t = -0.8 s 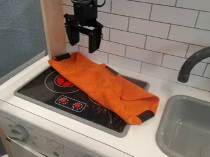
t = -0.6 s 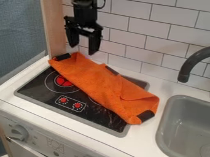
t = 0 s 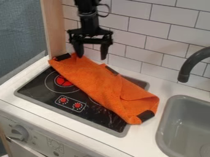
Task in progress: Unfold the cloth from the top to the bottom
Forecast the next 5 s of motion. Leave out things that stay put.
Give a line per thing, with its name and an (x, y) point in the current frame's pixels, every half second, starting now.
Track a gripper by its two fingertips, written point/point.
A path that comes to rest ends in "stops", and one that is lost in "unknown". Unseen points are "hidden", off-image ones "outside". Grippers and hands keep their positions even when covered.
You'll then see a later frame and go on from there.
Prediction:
orange cloth: (106, 87) (106, 87) (106, 87) (106, 87) (106, 87) (107, 86) (107, 85) (106, 82) (103, 81) (99, 86) (95, 92)
black robot gripper: (80, 57)/(103, 59) (97, 58)/(120, 60) (107, 62)/(130, 65) (104, 72)/(126, 76) (107, 75)/(127, 78) (114, 76)/(125, 77) (118, 71)/(124, 71) (111, 60)/(116, 60) (90, 54)/(95, 54) (69, 66)/(76, 66) (58, 83)/(68, 83)

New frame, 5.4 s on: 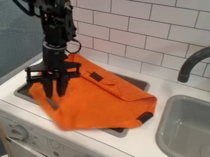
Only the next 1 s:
black robot gripper: (49, 97)/(61, 96) (42, 96)/(68, 94) (43, 76)/(71, 72)

